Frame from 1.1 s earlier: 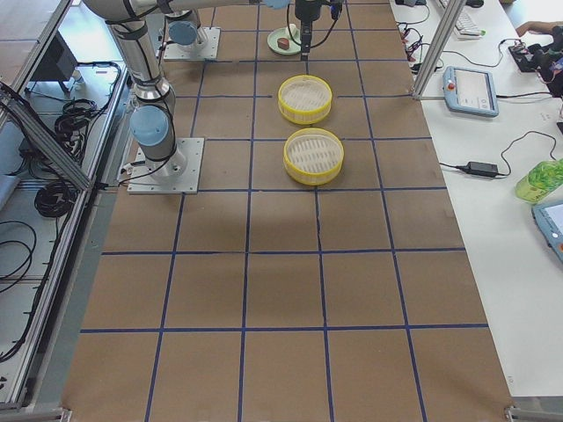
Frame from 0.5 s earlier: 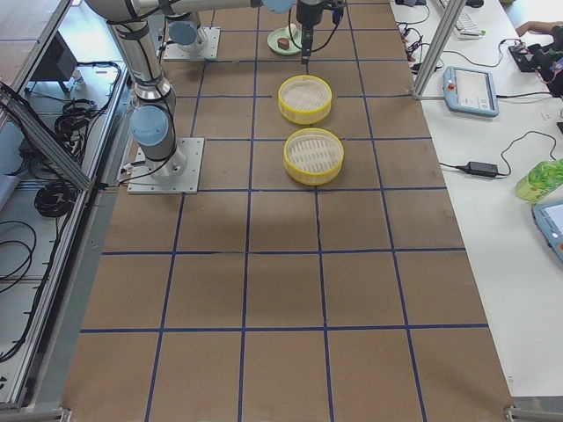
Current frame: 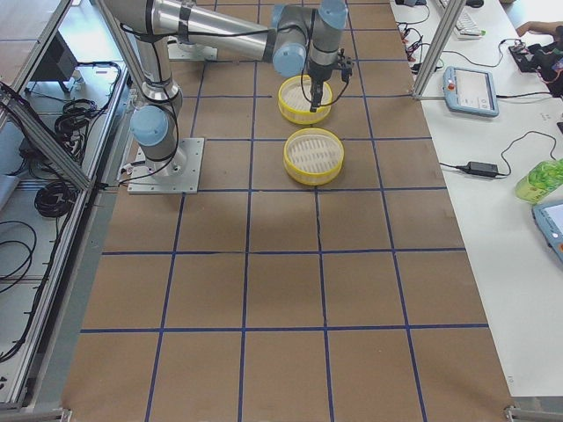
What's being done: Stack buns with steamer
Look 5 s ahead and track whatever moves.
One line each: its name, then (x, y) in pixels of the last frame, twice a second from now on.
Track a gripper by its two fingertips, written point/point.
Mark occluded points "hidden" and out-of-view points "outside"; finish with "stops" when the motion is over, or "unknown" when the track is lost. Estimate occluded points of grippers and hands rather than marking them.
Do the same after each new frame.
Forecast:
yellow steamer tray: (313, 156) (313, 156) (313, 156) (313, 156) (313, 156) (312, 139) (311, 119) (310, 104) (309, 95) (307, 86) (306, 87)
right gripper: (313, 113)/(313, 107) (320, 158)/(320, 152) (322, 176)/(322, 170) (321, 178)/(321, 172) (320, 179)/(320, 175) (320, 161)/(320, 157) (320, 141)/(320, 137) (319, 125)/(319, 121) (316, 115)/(316, 111) (313, 105)/(313, 102) (313, 107)/(313, 103)
left gripper: outside (298, 29)/(298, 25) (298, 28)/(298, 24) (298, 27)/(298, 23) (298, 26)/(298, 22) (299, 40)/(299, 36) (299, 56)/(299, 52) (298, 62)/(298, 57) (296, 52)/(296, 47) (293, 42)/(293, 37) (288, 44)/(288, 39)

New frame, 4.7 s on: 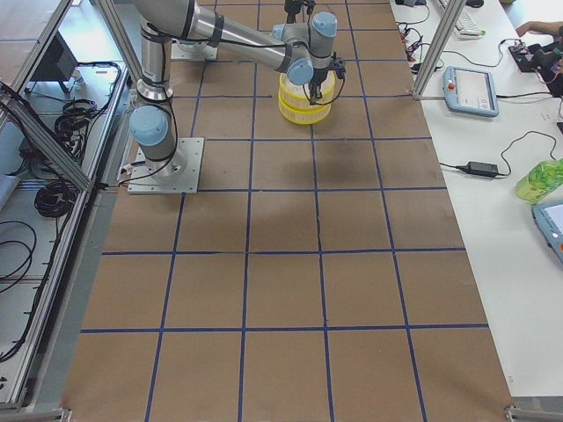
brown bun: hidden hidden hidden hidden hidden hidden (311, 53) (316, 65) (318, 70) stops
right gripper: (313, 105)/(313, 101) (313, 108)/(313, 104) (313, 107)/(313, 103) (312, 106)/(312, 102) (315, 101)/(315, 96) (311, 89)/(311, 84) (300, 72)/(300, 68) (298, 70)/(298, 65) stops
left gripper: (291, 41)/(291, 37) (287, 45)/(287, 40) (290, 37)/(290, 33) (293, 29)/(293, 26) (299, 35)/(299, 31) (306, 43)/(306, 39) (311, 49)/(311, 45) (314, 40)/(314, 35) outside outside outside

